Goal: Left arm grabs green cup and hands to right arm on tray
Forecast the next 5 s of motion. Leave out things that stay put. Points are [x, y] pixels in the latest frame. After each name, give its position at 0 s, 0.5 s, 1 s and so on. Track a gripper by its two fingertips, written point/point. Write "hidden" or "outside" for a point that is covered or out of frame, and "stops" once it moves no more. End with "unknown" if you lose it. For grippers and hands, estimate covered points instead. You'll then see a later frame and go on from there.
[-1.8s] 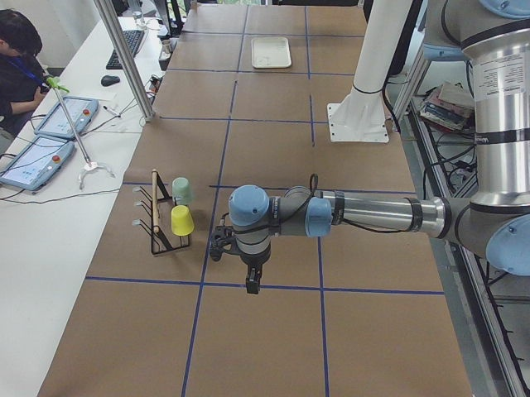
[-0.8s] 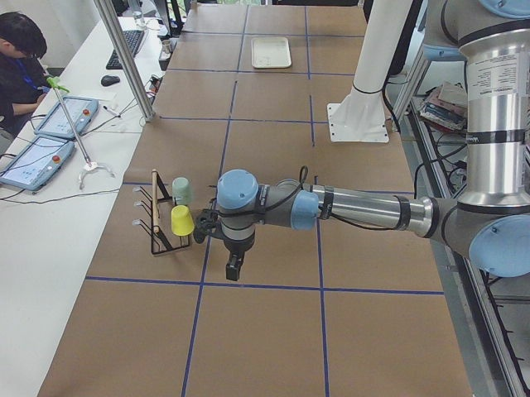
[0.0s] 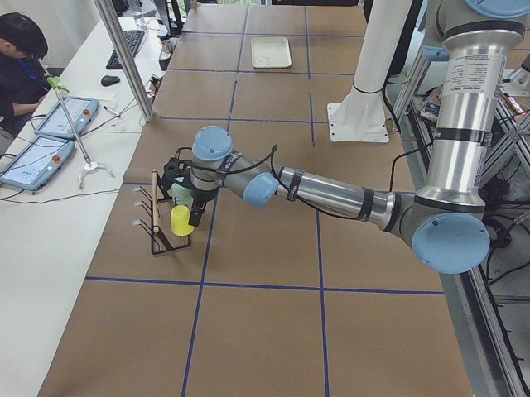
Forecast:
robot's left gripper: [195, 223]/[203, 198] [189, 196]/[193, 174] [183, 182]/[186, 164] [173, 185]/[177, 167] [173, 191]/[176, 173] [175, 194]/[179, 176] stops

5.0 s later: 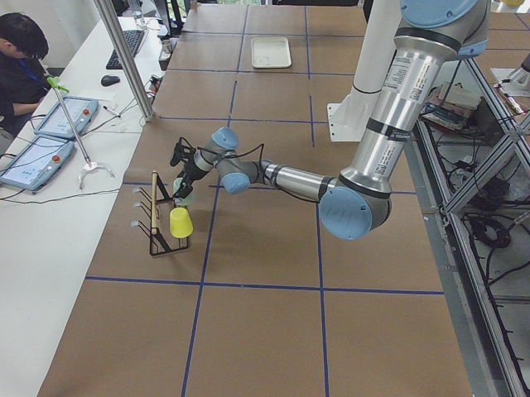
pale green cup: [183, 192] [183, 192] [183, 192] [183, 191] [183, 186] [184, 181] [181, 170] [179, 159] hidden hidden hidden
robot's left gripper: [176, 197]/[180, 179] [176, 198]/[180, 180] [177, 199]/[181, 181] [177, 199]/[181, 182] [177, 196]/[180, 183] [178, 190]/[181, 177] [166, 180]/[169, 167] [169, 168]/[171, 154] [191, 146]/[190, 129] [223, 108]/[219, 92] [243, 89]/[238, 74]
robot's right gripper: [281, 7]/[277, 0] [281, 7]/[277, 0] [281, 7]/[277, 0] [281, 7]/[277, 1] [281, 7]/[277, 1] [281, 7]/[277, 1] [281, 7]/[277, 1] [277, 8]/[273, 1] [270, 12]/[266, 7] [258, 18]/[256, 17] [252, 22]/[250, 26]

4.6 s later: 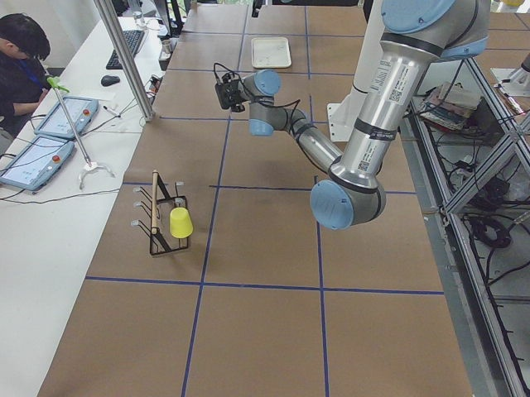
robot's left gripper: [228, 103]/[223, 88] [246, 86]/[241, 71] [253, 77]/[248, 62] [256, 74]/[251, 58] [261, 72]/[256, 57] [267, 72]/[262, 58] stops
robot's right gripper: [256, 19]/[254, 19] [252, 23]/[249, 28] [262, 32]/[259, 44] [267, 32]/[267, 49] [271, 33]/[271, 51] [270, 34]/[271, 52] [269, 40]/[270, 56] [270, 43]/[272, 59] [270, 43]/[272, 59] [271, 47]/[272, 59] [272, 50]/[273, 58]

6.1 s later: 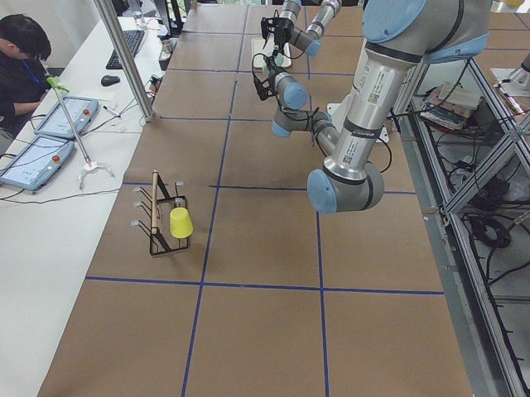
pale green cup: [278, 59] [279, 59] [280, 61] [280, 62] [276, 64] [265, 66] [260, 60] [257, 51] [254, 31] [256, 23] [261, 20]
robot's left gripper: [270, 72]/[266, 58] [271, 76]/[265, 56] [270, 76]/[263, 57] [264, 77]/[258, 57] [256, 79]/[249, 59] [238, 100]/[232, 79] [228, 127]/[224, 106] [241, 146]/[243, 129] [241, 179]/[249, 161] [238, 244]/[247, 218] [247, 273]/[253, 244]
robot's right gripper: [274, 54]/[275, 59] [275, 56]/[275, 57] [276, 56]/[276, 57] [279, 57]/[279, 57] [278, 57]/[278, 58] [266, 63]/[266, 63] [257, 61]/[257, 61] [258, 50]/[258, 50] [255, 32]/[254, 31] [260, 17]/[260, 17] [266, 16]/[266, 16]

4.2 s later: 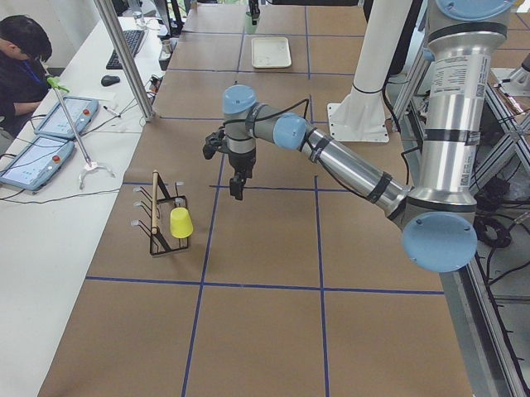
pale green cup: [253, 24] [258, 22] [263, 20] [265, 25] [267, 33] [269, 41] [269, 46] stops
robot's left gripper: [239, 199]/[248, 179] [241, 262]/[249, 234] [247, 274]/[254, 245] [248, 274]/[254, 245] [248, 275]/[254, 246] [248, 276]/[254, 246] [247, 276]/[253, 247] [247, 276]/[254, 246] [245, 276]/[252, 247] [246, 281]/[252, 252] [248, 285]/[255, 256]
robot's right gripper: [255, 26]/[255, 26] [263, 15]/[262, 14] [267, 20]/[267, 19] [267, 40]/[267, 40] [271, 46]/[271, 45] [273, 47]/[273, 46] [274, 50]/[272, 45] [272, 44]/[269, 36] [270, 18]/[265, 10] [283, 5]/outside [286, 4]/outside

